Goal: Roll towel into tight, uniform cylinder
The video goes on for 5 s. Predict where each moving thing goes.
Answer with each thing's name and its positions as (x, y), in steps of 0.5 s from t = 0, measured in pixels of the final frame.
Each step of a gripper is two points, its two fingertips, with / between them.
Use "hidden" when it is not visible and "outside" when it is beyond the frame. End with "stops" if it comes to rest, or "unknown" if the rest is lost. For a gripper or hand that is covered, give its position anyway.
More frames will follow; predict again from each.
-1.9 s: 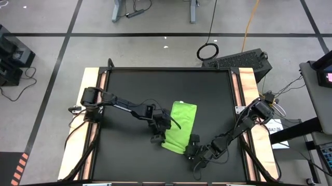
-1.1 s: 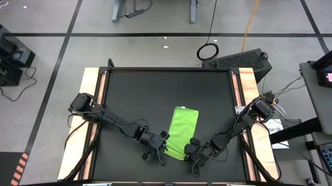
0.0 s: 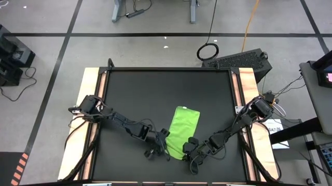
lime green towel: (182, 133) (179, 135) (180, 131) (180, 130) (180, 129) (181, 126) (181, 126) (181, 126) (182, 128) (182, 130) (183, 132)
left gripper: (165, 154)/(167, 151) (163, 152)/(165, 150) (163, 146)/(165, 144) (164, 143)/(166, 141) (165, 141)/(167, 139) (165, 138)/(168, 136) (165, 137)/(168, 135) (165, 137)/(168, 135) (163, 137)/(168, 133) (161, 142)/(168, 136) (161, 151)/(168, 144)
right gripper: (184, 156)/(183, 159) (181, 152)/(181, 158) (183, 151)/(183, 158) (184, 149)/(184, 156) (183, 148)/(183, 155) (181, 149)/(183, 156) (180, 146)/(181, 152) (181, 147)/(181, 153) (182, 149)/(182, 153) (183, 151)/(182, 154) (183, 153)/(182, 156)

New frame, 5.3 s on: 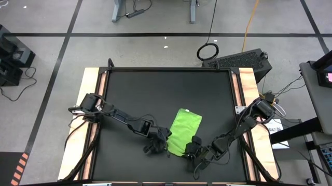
lime green towel: (184, 133) (182, 134) (181, 135) (180, 134) (180, 133) (179, 132) (181, 135) (184, 139) (185, 141) (183, 141) (182, 139)
left gripper: (162, 152)/(168, 147) (162, 151)/(166, 147) (163, 149)/(165, 146) (164, 146)/(166, 144) (165, 145)/(168, 143) (167, 143)/(169, 141) (165, 144)/(170, 141) (164, 150)/(170, 145) stops

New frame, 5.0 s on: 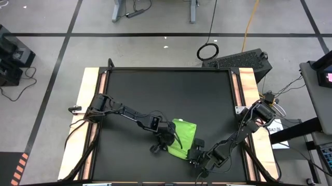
right gripper: (187, 156)/(186, 159) (185, 152)/(185, 158) (183, 149)/(184, 158) (183, 149)/(184, 157) (182, 151)/(183, 156) (184, 153)/(183, 156) (185, 156)/(184, 159) stops

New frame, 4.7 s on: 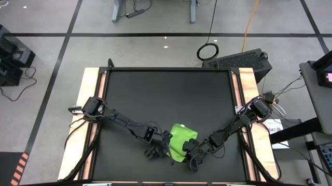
left gripper: (164, 156)/(168, 151) (164, 156)/(167, 152) (163, 153)/(165, 151) (162, 152)/(164, 149) (162, 151)/(164, 148) (163, 149)/(165, 147) (162, 149)/(165, 145) (160, 148)/(165, 144) (161, 155)/(167, 149) (164, 157)/(168, 152) (165, 156)/(167, 153)

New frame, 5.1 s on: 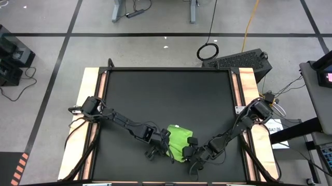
lime green towel: (178, 143) (175, 142) (175, 142) (175, 139) (174, 139) (174, 139) stops
left gripper: (165, 156)/(167, 153) (162, 151)/(164, 148) (162, 150)/(164, 148) (162, 147)/(164, 145) (162, 146)/(164, 144) (162, 146)/(164, 144) (162, 146)/(164, 143) (163, 145)/(165, 143) (164, 145)/(166, 142) (162, 145)/(166, 141) (157, 144)/(164, 138)
right gripper: (183, 157)/(182, 160) (182, 156)/(182, 159) (183, 153)/(185, 161) (182, 148)/(184, 157) (181, 149)/(183, 157) (181, 148)/(183, 156) (182, 148)/(182, 154) (184, 148)/(183, 152) (186, 148)/(185, 152) (185, 148)/(183, 151) (184, 147)/(182, 149)

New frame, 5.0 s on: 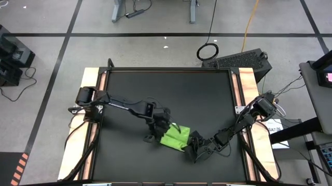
left gripper: (157, 144)/(164, 138) (161, 149)/(169, 142) (167, 148)/(170, 143) (167, 147)/(169, 144) (163, 145)/(165, 143) stops
right gripper: (184, 147)/(182, 149) (184, 147)/(182, 149) (184, 147)/(182, 150) (185, 148)/(183, 152) (186, 148)/(185, 158) (183, 142)/(183, 153) (183, 140)/(182, 151) (183, 139)/(182, 149) (183, 139)/(182, 148) stops

